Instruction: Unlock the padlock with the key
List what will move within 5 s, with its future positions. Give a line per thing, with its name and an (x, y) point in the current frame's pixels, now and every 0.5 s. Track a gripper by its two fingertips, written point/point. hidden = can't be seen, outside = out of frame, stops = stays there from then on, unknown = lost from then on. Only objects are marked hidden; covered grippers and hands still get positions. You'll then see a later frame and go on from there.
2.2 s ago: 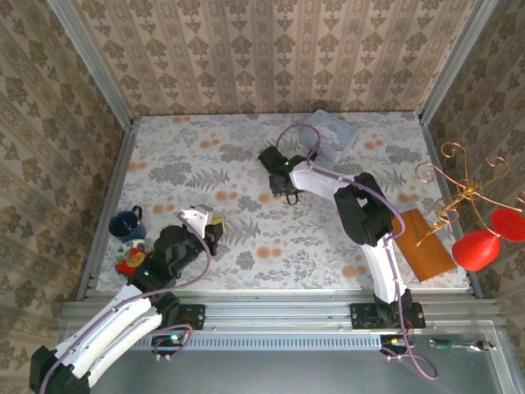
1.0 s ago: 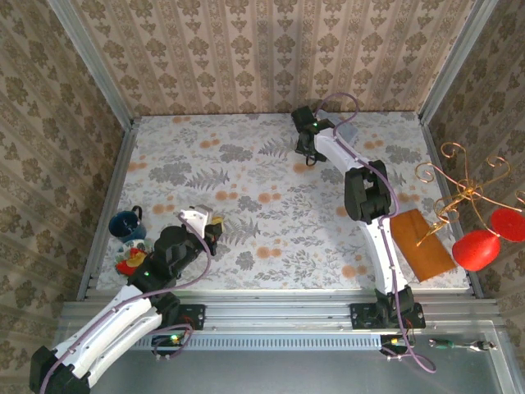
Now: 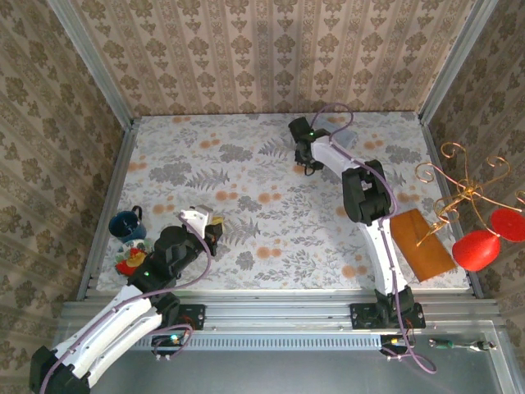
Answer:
light blue cartoon tin box: (330, 136) (274, 187) (262, 203) stops
small silver key: hidden hidden hidden hidden (269, 238) (274, 235) (279, 231) (291, 227) (304, 224) (302, 226) (297, 229)
robot's left gripper: (221, 219)/(221, 219) (219, 218)/(219, 219) (226, 224)/(226, 224) (255, 234)/(255, 234) (264, 237)/(264, 237) (269, 243)/(269, 243) (269, 239)/(271, 245) (244, 222)/(258, 226) (256, 237)/(271, 240) (259, 232)/(272, 233) (267, 224)/(273, 223)
robot's right gripper: (307, 162)/(314, 164) (268, 216)/(275, 215) (264, 233)/(277, 230) (268, 233)/(278, 230) (269, 241)/(273, 236) (271, 244)/(273, 240) (275, 239)/(275, 239) (302, 226)/(302, 226) (310, 227)/(311, 227) (307, 227)/(307, 227) (304, 231)/(304, 231)

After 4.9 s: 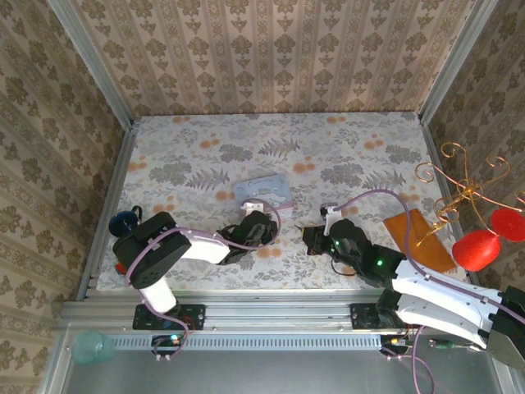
small silver key: (299, 228) (293, 232) (287, 236) (285, 237) (286, 234) stops
robot's left gripper: (266, 225)/(274, 224) (272, 224)/(275, 223) (277, 231)/(279, 230) (280, 227)/(282, 226) (279, 228)/(280, 227) (279, 225)/(281, 224) stops
robot's right gripper: (304, 229)/(304, 229) (302, 240)/(303, 240) (293, 239)/(293, 239) (290, 241)/(290, 242) (295, 237)/(295, 238) (293, 234)/(293, 234) (292, 235)/(292, 236) (292, 235)/(292, 235) (292, 233)/(293, 233) (292, 231)/(292, 231) (288, 234)/(289, 234)

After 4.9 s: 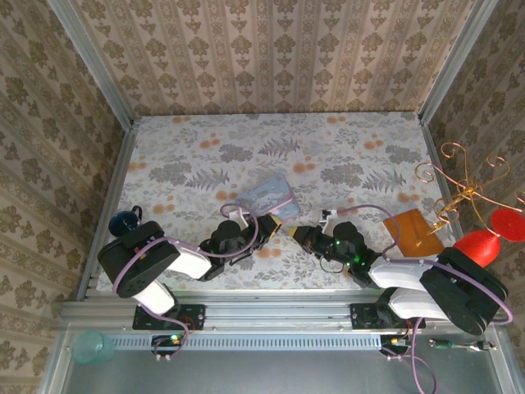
light blue cartoon tin box: (268, 201) (268, 201) (268, 201) (269, 202) (269, 203) (270, 204) (262, 208) stops
small metal padlock: (277, 227) (277, 227) (278, 227) (278, 228) (279, 229) (279, 230) hidden hidden hidden hidden (256, 234)
small silver key: (285, 231) (282, 232) (284, 232) (288, 245) (293, 258) (298, 271) (298, 271) (298, 273) (298, 273) hidden (278, 243)
robot's left gripper: (279, 222)/(280, 221) (279, 222)/(280, 221) (280, 223)/(281, 221) (281, 222)/(282, 221) (291, 232)/(292, 230) (280, 226)/(281, 225) (265, 233)/(267, 232) (256, 238)/(261, 237) (253, 239)/(261, 237) (248, 237)/(257, 237) (265, 240)/(271, 248)
robot's right gripper: (290, 232)/(290, 233) (288, 233)/(289, 234) (290, 233)/(290, 233) (290, 231)/(290, 231) (292, 222)/(292, 222) (299, 227)/(304, 230) (294, 255)/(306, 254) (292, 266)/(303, 263) (297, 264)/(303, 263) (296, 258)/(296, 258) (286, 236)/(286, 236)

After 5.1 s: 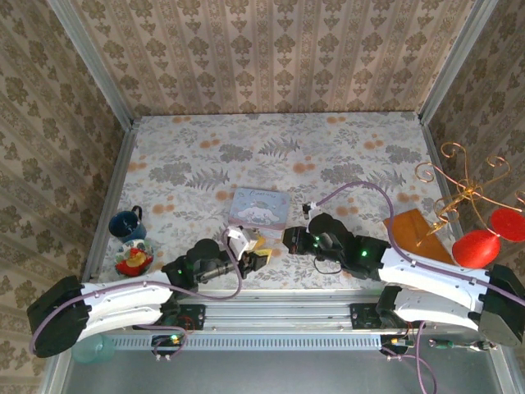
small silver key: (278, 243) (274, 246) (271, 249) (268, 248) hidden (268, 239) (269, 240) (270, 241) (271, 242) (270, 239) (269, 234)
robot's left gripper: (265, 241)/(271, 250) (271, 239)/(275, 248) (273, 242)/(275, 247) (269, 239)/(269, 239) (261, 229)/(261, 229) (265, 237)/(265, 238) (265, 239)/(265, 239) (267, 240)/(267, 240) (268, 241)/(268, 241) (259, 227)/(265, 236) (239, 218)/(247, 223)
robot's right gripper: (283, 235)/(284, 235) (273, 235)/(273, 235) (272, 234)/(273, 234) (271, 231)/(274, 231) (279, 231)/(287, 235) (274, 233)/(279, 238) (272, 236)/(275, 240) (273, 239)/(277, 243) (274, 241)/(275, 242) (279, 241)/(279, 241) (277, 232)/(277, 232)

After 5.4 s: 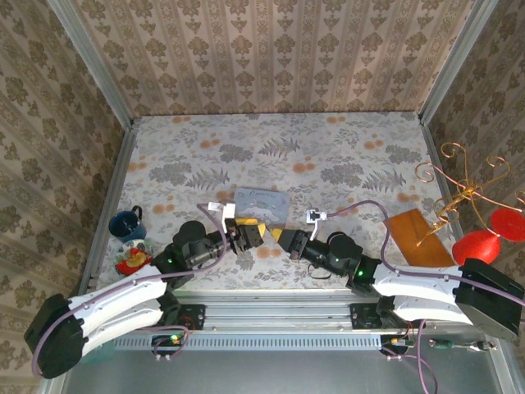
small silver key: (267, 231) (268, 233) (269, 235) (271, 236) (276, 230) (276, 225) (279, 226) (280, 226) (284, 232) stops
robot's left gripper: (257, 221)/(264, 225) (263, 221)/(268, 224) (271, 224)/(272, 224) (273, 224)/(273, 224) (278, 216)/(278, 216) (277, 212)/(277, 212) (279, 214)/(279, 214) (279, 215)/(280, 216) (241, 215)/(250, 217) (238, 242)/(252, 243) (253, 230)/(268, 231)
robot's right gripper: (275, 231)/(275, 231) (272, 231)/(272, 231) (273, 232)/(273, 232) (279, 230)/(281, 229) (275, 231)/(277, 231) (278, 229)/(279, 228) (280, 228)/(280, 228) (281, 229)/(281, 229) (289, 234)/(290, 234) (290, 240)/(291, 240) (290, 241)/(290, 241)

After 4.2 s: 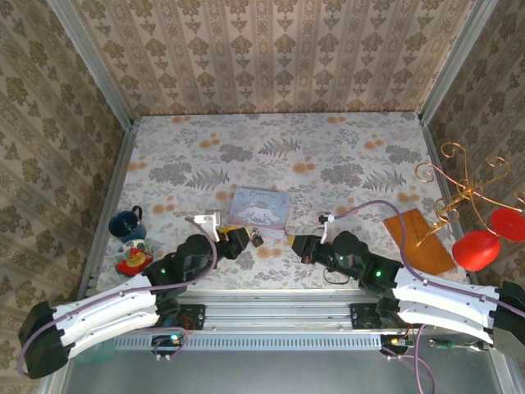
small silver key: (286, 234) (285, 235) (285, 235) (283, 234) (280, 237) (275, 245) stops
robot's left gripper: (237, 227)/(247, 228) (246, 239)/(261, 240) (254, 228)/(269, 229) (253, 231)/(265, 231) (256, 233)/(264, 233) (261, 233)/(267, 231) (261, 234)/(267, 231) (264, 234)/(270, 230) stops
robot's right gripper: (291, 238)/(291, 238) (290, 241)/(290, 241) (290, 241)/(290, 241) (287, 239)/(288, 239) (287, 241)/(287, 241) (275, 251)/(275, 250) (274, 254)/(274, 254) (275, 253)/(275, 253) (275, 251)/(275, 251) stops

